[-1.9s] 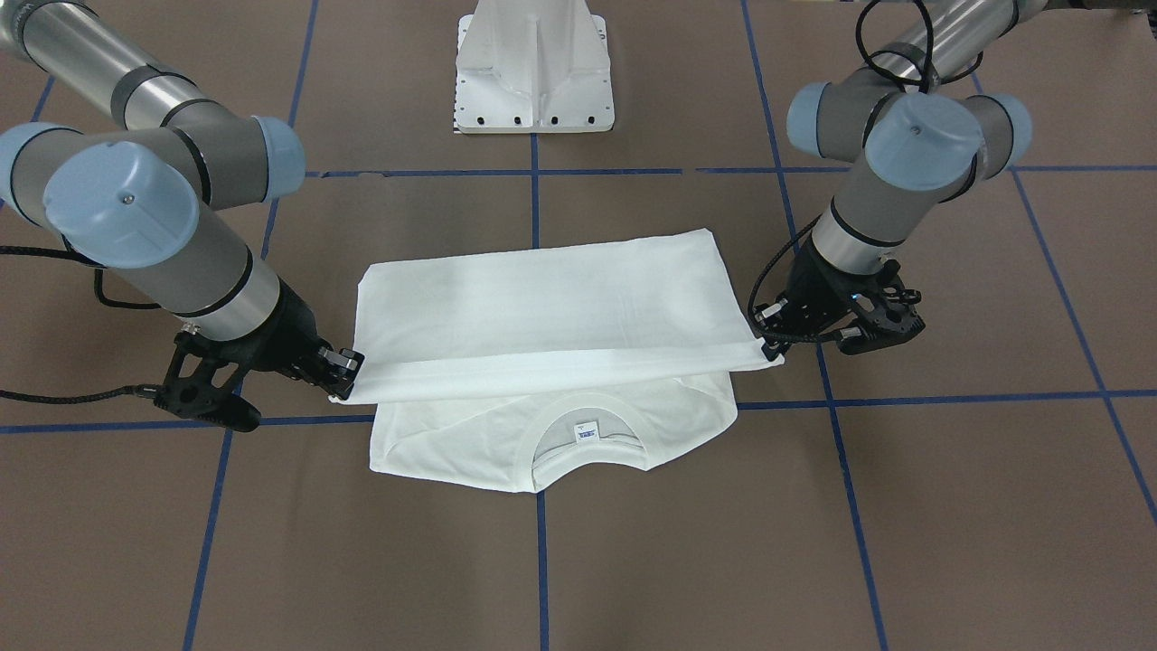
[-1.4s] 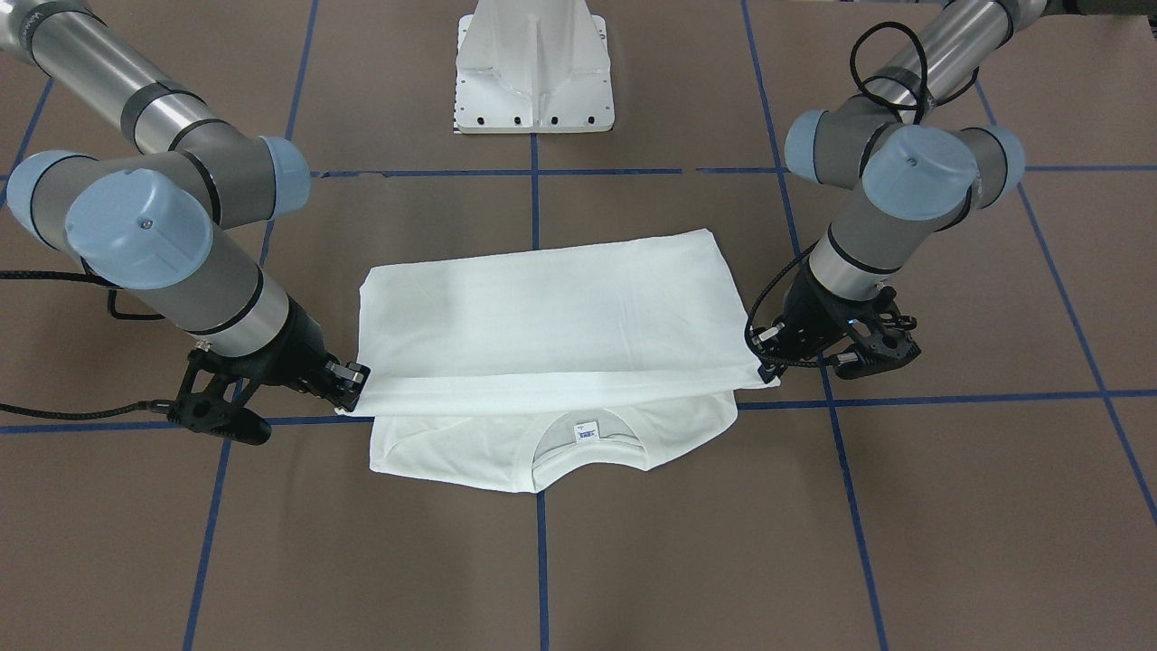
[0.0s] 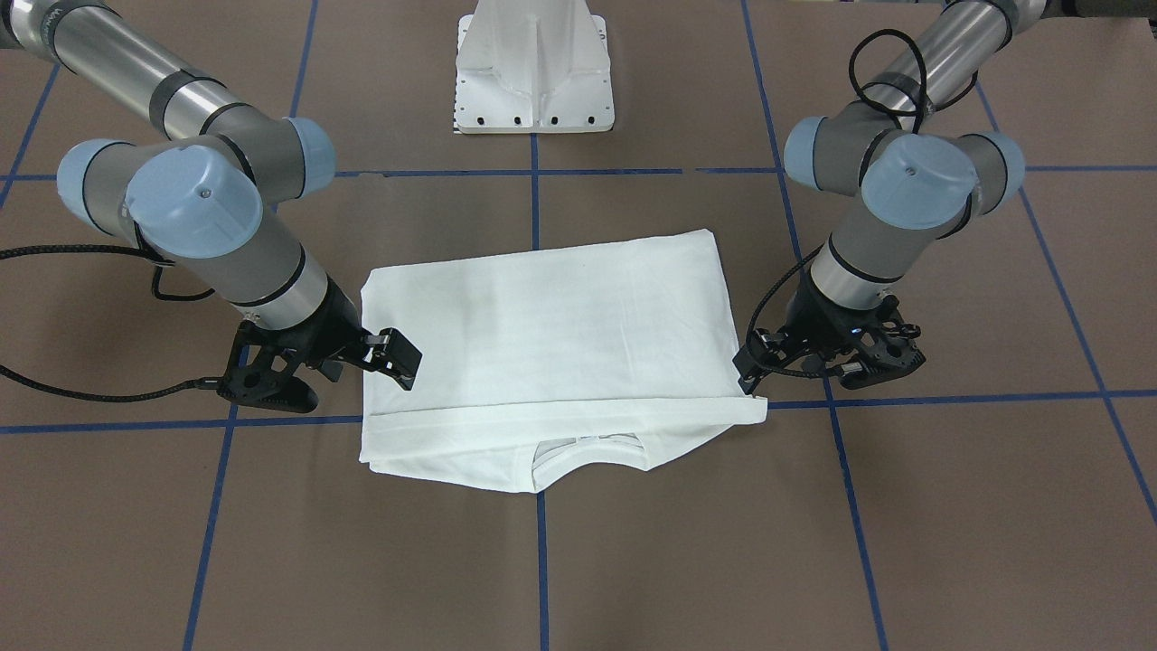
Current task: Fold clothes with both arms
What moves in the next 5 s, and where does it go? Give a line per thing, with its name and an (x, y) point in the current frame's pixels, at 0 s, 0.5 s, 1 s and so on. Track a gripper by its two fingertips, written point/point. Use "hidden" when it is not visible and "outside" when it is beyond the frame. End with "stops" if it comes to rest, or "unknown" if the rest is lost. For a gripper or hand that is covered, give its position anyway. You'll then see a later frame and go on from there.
white T-shirt: (548, 358) (548, 358) (548, 358) (548, 358) (548, 358) (542, 357) (526, 354) (501, 346) (421, 306) (406, 275) (391, 244)
robot's right gripper: (408, 383)/(341, 375) (426, 327)/(364, 324) (415, 301)/(354, 298) (403, 285)/(343, 282) (410, 276)/(352, 274) (406, 278)/(358, 276) (382, 280)/(379, 280) (323, 261)/(322, 261) (265, 190)/(264, 190) (277, 110)/(276, 110) (304, 57)/(297, 56)

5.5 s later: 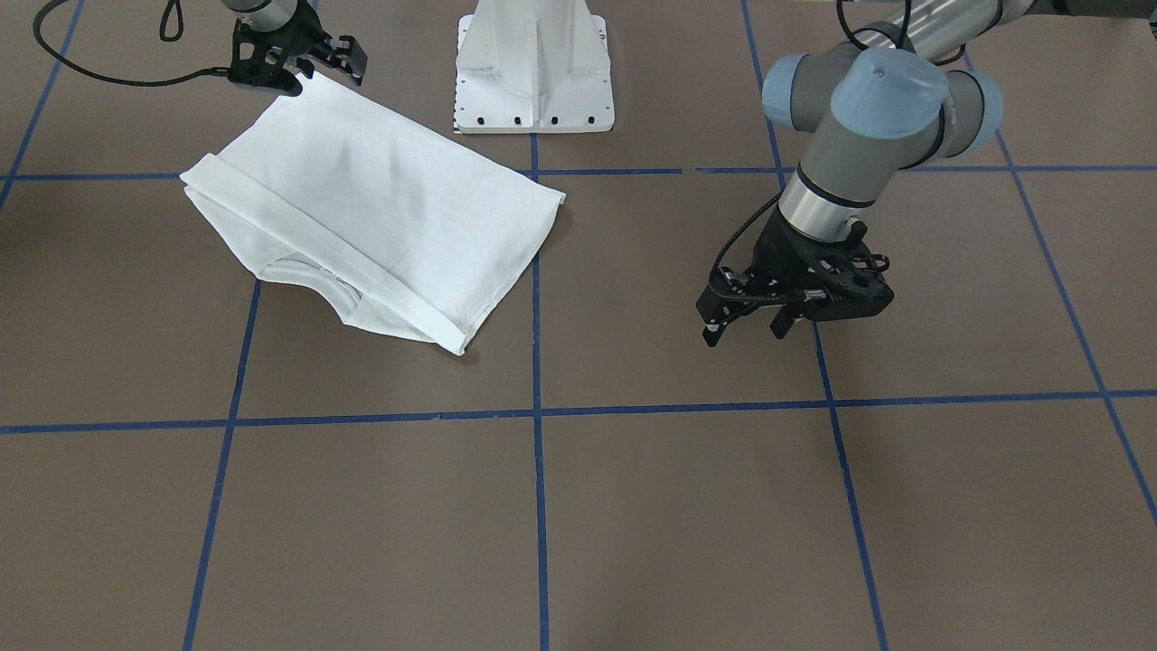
white T-shirt: (376, 213) (376, 213) (376, 213) (376, 213) (376, 213) (376, 213) (378, 215) (381, 217) (432, 257) (482, 302) (498, 334)
robot's left gripper: (770, 332)/(708, 338) (662, 253)/(608, 261) (593, 185)/(543, 195) (582, 190)/(537, 199) (570, 190)/(533, 197) (563, 198)/(536, 203) (553, 199)/(541, 201) (553, 205)/(551, 206) (594, 260)/(592, 261) (669, 341)/(666, 342) (672, 442)/(668, 442)
robot's right gripper: (358, 84)/(315, 78) (353, 149)/(299, 146) (301, 197)/(242, 199) (284, 206)/(227, 205) (278, 209)/(221, 208) (274, 211)/(217, 210) (270, 212)/(213, 210) (266, 214)/(210, 212) (261, 228)/(205, 224) stops

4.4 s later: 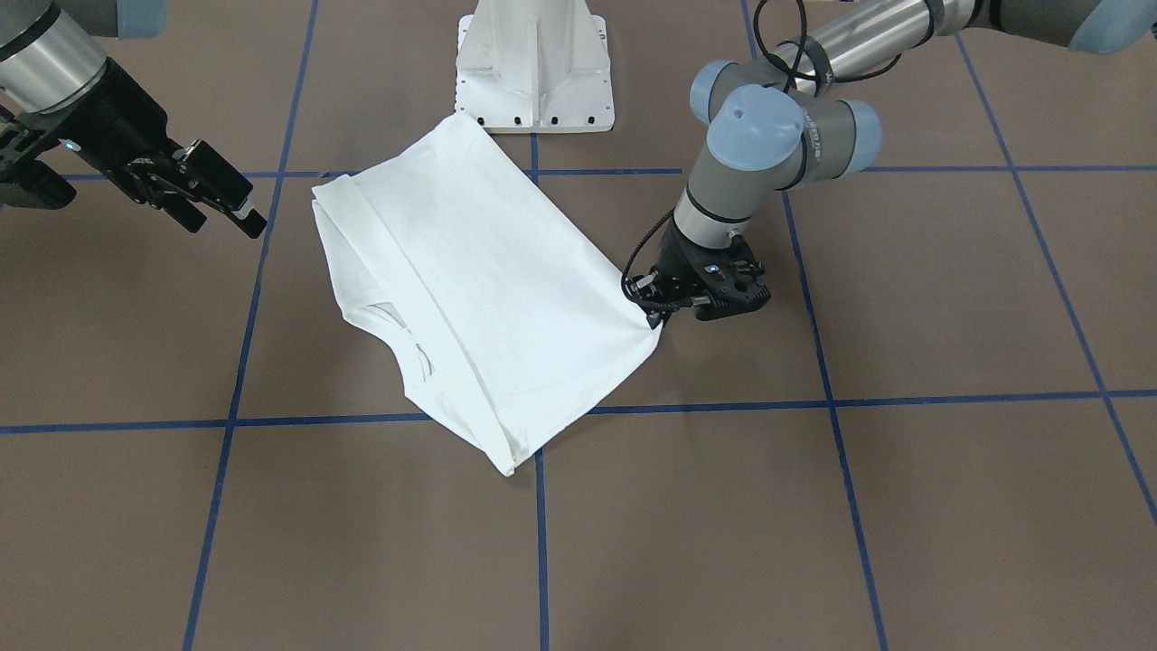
white T-shirt: (479, 295) (495, 328) (511, 361) (523, 385) stops
robot's left gripper: (656, 323)/(652, 324) (679, 420)/(676, 420) (638, 499)/(634, 499) (647, 514)/(631, 516) (709, 507)/(641, 509) (792, 415)/(726, 404) (846, 290)/(784, 267) (850, 248)/(789, 219) stops
robot's right gripper: (261, 232)/(204, 228) (260, 235)/(203, 230) (258, 242)/(201, 236) (261, 256)/(204, 249) (307, 284)/(242, 278) (382, 350)/(309, 343) (443, 415)/(371, 410) (472, 436)/(401, 434) (463, 440)/(394, 440) (458, 445)/(390, 448) (448, 453)/(379, 458)

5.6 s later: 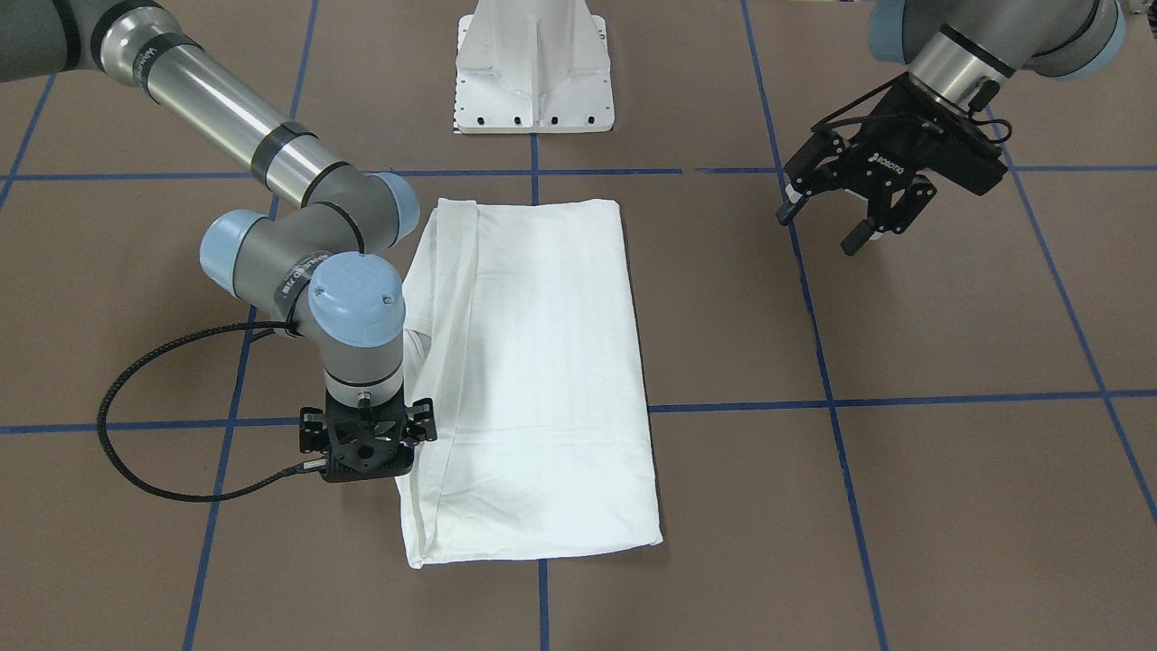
robot's left gripper: (842, 251)/(782, 222) (841, 252)/(782, 224) (843, 257)/(783, 230) (844, 261)/(784, 235) (845, 261)/(786, 235) (843, 261)/(784, 235) (840, 264)/(780, 238) (836, 271)/(776, 245) stops
robot's right gripper: (408, 451)/(337, 459) (344, 445)/(269, 456) (369, 450)/(292, 462) (420, 492)/(342, 501) (445, 525)/(368, 534) (437, 528)/(361, 537) (411, 534)/(335, 546) (351, 538)/(272, 554) (375, 532)/(294, 549) (433, 495)/(356, 509) (442, 466)/(370, 476)

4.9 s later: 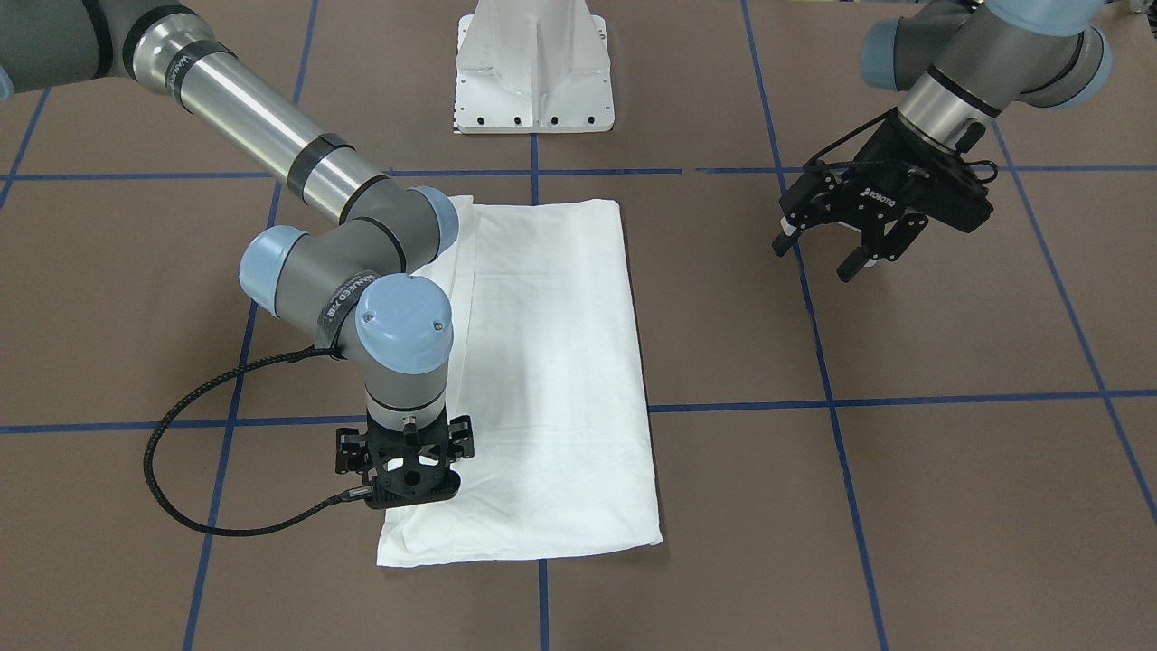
robot's right gripper: (442, 468)/(369, 478) (443, 460)/(372, 469) (438, 459)/(368, 467) (440, 461)/(370, 469) (445, 466)/(374, 474) (445, 466)/(375, 475) (442, 465)/(372, 474) (430, 463)/(360, 473) (406, 455)/(335, 465) (375, 446)/(302, 458) (393, 440)/(318, 454)

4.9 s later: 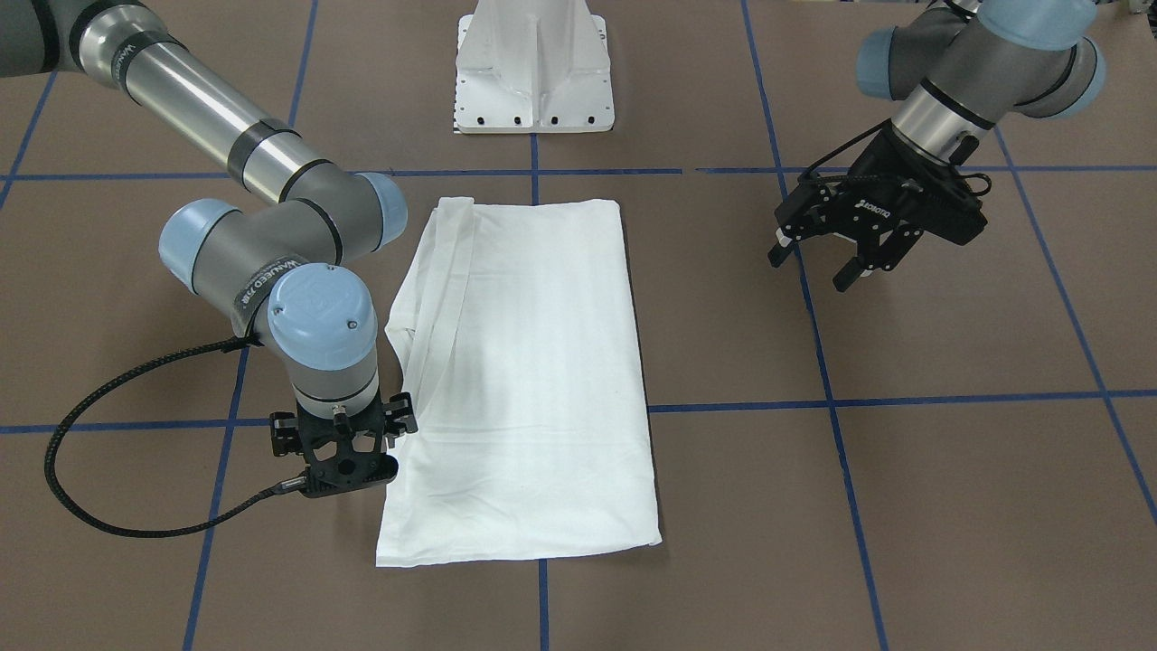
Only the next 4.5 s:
robot's left gripper: (834, 287)/(774, 263) (834, 288)/(774, 265) (834, 288)/(774, 265) (835, 288)/(775, 265) (836, 292)/(776, 269) (836, 292)/(777, 270) (837, 292)/(777, 269) (824, 271)/(768, 250) (732, 220)/(684, 211) (623, 197)/(575, 201)
robot's right gripper: (388, 441)/(314, 454) (425, 429)/(352, 443) (440, 411)/(371, 425) (434, 398)/(367, 411) (419, 378)/(352, 390) (400, 343)/(334, 355) (413, 328)/(346, 343) (407, 281)/(339, 301) (387, 224)/(317, 242) (373, 199)/(303, 213)

